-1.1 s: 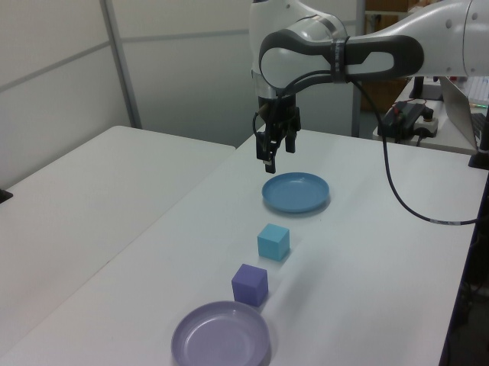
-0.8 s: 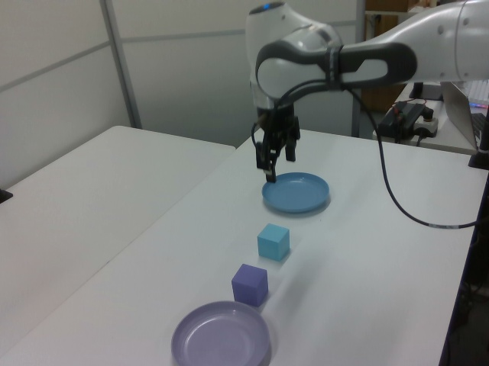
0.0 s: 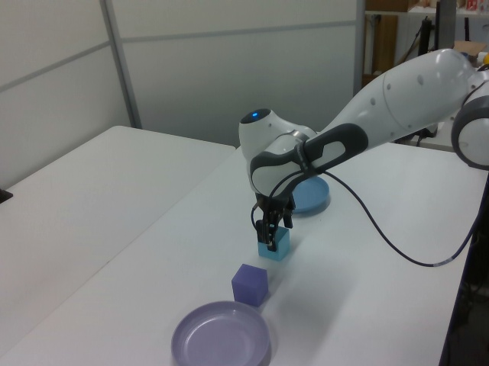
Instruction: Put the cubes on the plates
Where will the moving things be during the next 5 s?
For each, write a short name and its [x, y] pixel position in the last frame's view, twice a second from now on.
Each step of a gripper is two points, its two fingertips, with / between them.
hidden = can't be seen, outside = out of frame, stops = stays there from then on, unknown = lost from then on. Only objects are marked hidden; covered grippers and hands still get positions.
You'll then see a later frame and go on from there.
light blue cube: [274, 242] [270, 227] [295, 163] [300, 177] [291, 182] [291, 182] [291, 182] hidden hidden hidden [291, 182]
purple cube: [250, 285] [250, 285] [250, 285] [250, 285] [250, 285] [250, 285] [250, 285] [251, 284] [248, 284] [240, 286] [238, 321]
gripper: [289, 228]/[274, 249] [279, 225]/[268, 239] [304, 162]/[292, 172] [307, 175]/[294, 185] [307, 169]/[287, 183] [298, 187]/[280, 202] [269, 247]/[252, 268] [263, 270]/[246, 294] [259, 270]/[246, 287] [248, 267]/[235, 284] [238, 314]/[226, 338]

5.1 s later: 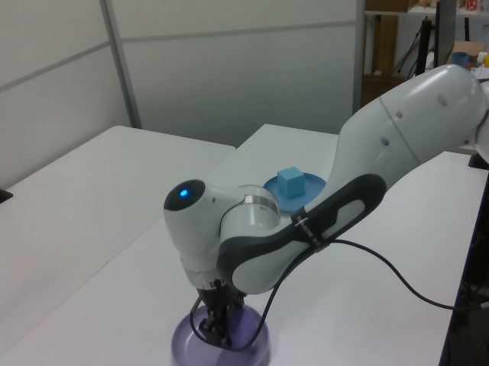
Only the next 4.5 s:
purple cube: [238, 326] [236, 336] stops
gripper: [240, 318]/[228, 341] [234, 295]/[215, 329] [269, 187]/[246, 213] [304, 132]/[280, 149] [301, 137]/[278, 154] [299, 138]/[277, 155] [298, 137]/[279, 155] [298, 142]/[278, 159] stops

